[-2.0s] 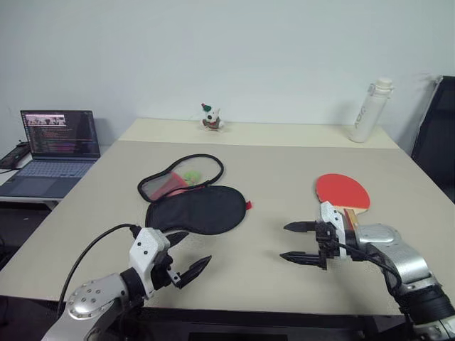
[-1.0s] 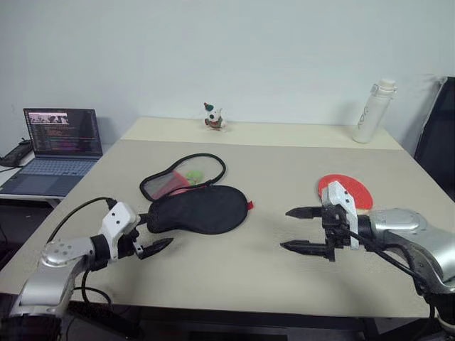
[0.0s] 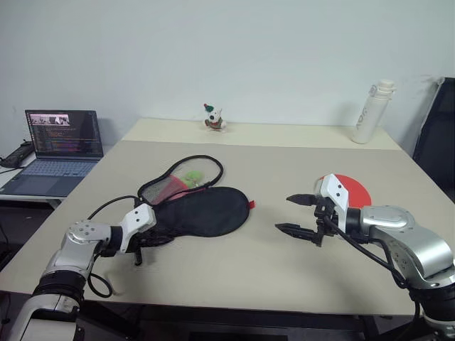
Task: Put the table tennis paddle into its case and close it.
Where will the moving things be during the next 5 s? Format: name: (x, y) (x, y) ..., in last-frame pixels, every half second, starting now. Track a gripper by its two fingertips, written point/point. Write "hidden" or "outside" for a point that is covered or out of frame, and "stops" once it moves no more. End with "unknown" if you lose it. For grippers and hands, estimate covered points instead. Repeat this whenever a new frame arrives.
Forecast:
black and red paddle case: (193, 199) (212, 199) (231, 198) (243, 198) (241, 197) (240, 196) (244, 197) (250, 199) (257, 200) stops
green plush zipper charm: (193, 178) (200, 178) (208, 179) (214, 180) (213, 180) (212, 180) (215, 180) (219, 181) stops
left gripper: (175, 238)/(164, 224) (196, 235)/(186, 221) (218, 232)/(207, 218) (219, 223)/(208, 211) (212, 221)/(200, 209) (205, 219)/(192, 206) (209, 220)/(197, 206) (214, 221)/(203, 206) (219, 221)/(209, 205) (228, 215)/(218, 196) (234, 209)/(225, 189)
right gripper: (274, 225)/(286, 199) (277, 224)/(291, 202) (280, 222)/(296, 204) (277, 222)/(295, 210) (268, 221)/(283, 211) (259, 219)/(271, 212) (271, 213)/(277, 209) (286, 208)/(291, 204) (301, 203)/(306, 199) (319, 204)/(335, 198) (336, 217)/(355, 212)

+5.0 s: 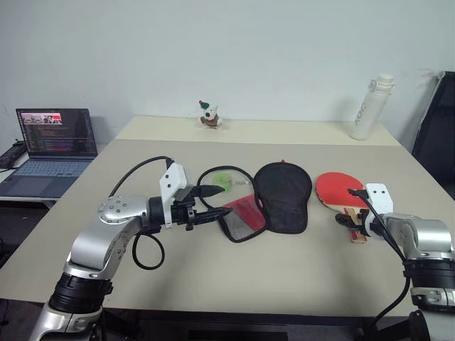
red table tennis paddle: (345, 200) (345, 200) (344, 173) (288, 183) (282, 188) stops
black and red paddle case: (256, 200) (256, 200) (253, 200) (257, 200) (257, 200) (257, 200) (257, 200) (257, 200) (260, 199) (267, 196) (284, 195)
left gripper: (234, 209)/(225, 189) (232, 212)/(225, 193) (230, 213)/(220, 195) (224, 216)/(214, 198) (224, 217)/(213, 199) (222, 219)/(212, 202) (203, 218)/(198, 210) (195, 214)/(193, 212) (215, 209)/(213, 206) (241, 195)/(239, 192) (277, 172)/(274, 169)
right gripper: (336, 217)/(355, 212) (340, 216)/(353, 212) (341, 190)/(351, 186) (286, 201)/(296, 197) (281, 205)/(294, 201) (280, 206)/(297, 201) (277, 196)/(292, 186) (280, 188)/(292, 174) (286, 191)/(298, 176) (296, 193)/(309, 180) (315, 191)/(330, 180)

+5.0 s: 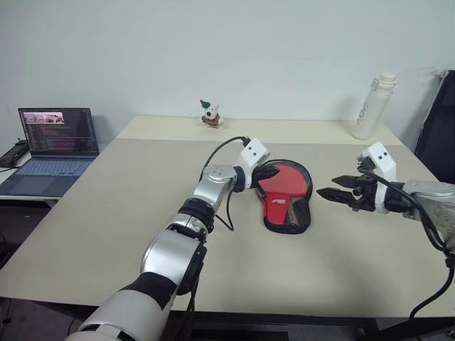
red table tennis paddle: (284, 190) (284, 190) (280, 190) (275, 190) (268, 203) (260, 220) (252, 238) stops
black and red paddle case: (284, 195) (284, 195) (281, 195) (275, 194) (268, 208) (260, 228) (252, 248) stops
green plush zipper charm: hidden (225, 182) (223, 183) (217, 184) (215, 188) (212, 194) (209, 200) stops
left gripper: (280, 170)/(277, 168) (230, 188)/(227, 185) (212, 194)/(209, 191) (208, 199)/(205, 196) (205, 219)/(202, 217) (206, 239)/(204, 236) (207, 258)/(205, 255) (209, 261)/(206, 257) (210, 261)/(207, 258) (214, 242)/(207, 237) (218, 222)/(208, 214)
right gripper: (316, 191)/(331, 180) (297, 193)/(315, 187) (292, 202)/(308, 198) (286, 204)/(293, 201) (279, 219)/(285, 216) (272, 239)/(277, 235) (266, 259)/(269, 255) (267, 262)/(277, 253) (271, 262)/(288, 246) (258, 256)/(276, 238) (244, 249)/(262, 231)

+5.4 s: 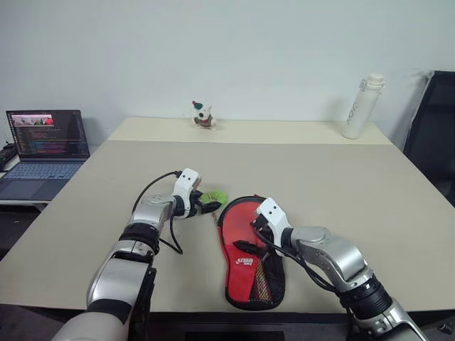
green plush zipper charm: (213, 198) (220, 202) (226, 192) (259, 182) (276, 181) (272, 184) (269, 185) (268, 184) stops
left gripper: (222, 205)/(208, 195) (222, 208)/(217, 203) (226, 197)/(223, 194) (259, 187)/(256, 184) (274, 185)/(270, 179) (272, 186)/(264, 175) (262, 180)/(251, 168) (265, 219)/(256, 205) (263, 232)/(254, 218) (258, 234)/(249, 220) (259, 235)/(250, 220)
right gripper: (232, 243)/(250, 224) (234, 238)/(252, 221) (227, 243)/(244, 225) (224, 246)/(241, 228) (223, 247)/(240, 228) (223, 247)/(241, 229) (236, 242)/(253, 224) (263, 194)/(282, 183) (263, 177)/(279, 174) (258, 188)/(266, 184) (260, 190)/(266, 186)

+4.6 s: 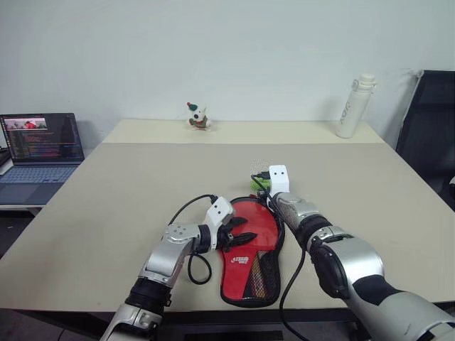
red table tennis paddle: (249, 239) (253, 239) (257, 239) (263, 239) (264, 240) (264, 240) (263, 241) (263, 241) (263, 241) (265, 243) (268, 244)
black and red paddle case: (250, 250) (254, 249) (258, 250) (263, 251) (263, 251) (263, 252) (262, 252) (262, 252) (262, 252) (264, 255) (268, 255)
green plush zipper charm: (262, 184) (266, 182) (279, 190) (297, 203) (304, 213) (304, 216) (304, 220) (304, 220) (306, 222) (324, 221) (334, 258)
left gripper: (257, 234)/(248, 220) (260, 235)/(251, 220) (262, 237)/(255, 221) (263, 238)/(257, 221) (263, 238)/(257, 222) (263, 238)/(257, 222) (262, 238)/(257, 222) (264, 238)/(258, 221) (268, 237)/(262, 220) (277, 250)/(274, 232) (279, 250)/(277, 232)
right gripper: (257, 190)/(263, 186) (261, 190)/(267, 186) (275, 199)/(282, 194) (297, 212)/(303, 208) (302, 218)/(312, 213) (300, 213)/(316, 209) (298, 210)/(318, 206) (299, 217)/(316, 210) (301, 222)/(312, 215) (325, 220)/(328, 217) (333, 256)/(337, 252)

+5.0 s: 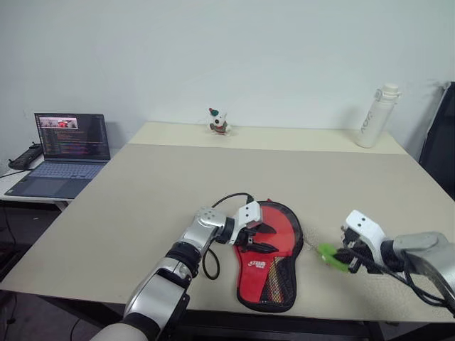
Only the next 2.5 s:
green plush zipper charm: (334, 258) (331, 301) (311, 330) (300, 334) (301, 332) (296, 331)
left gripper: (279, 250)/(277, 232) (284, 252)/(282, 234) (284, 252)/(282, 234) (284, 252)/(282, 234) (283, 251)/(280, 233) (230, 238)/(221, 222)
right gripper: (333, 256)/(337, 252) (329, 311)/(333, 305) (315, 337)/(318, 332) (308, 340)/(313, 337) (293, 313)/(315, 296) (281, 237)/(284, 223)

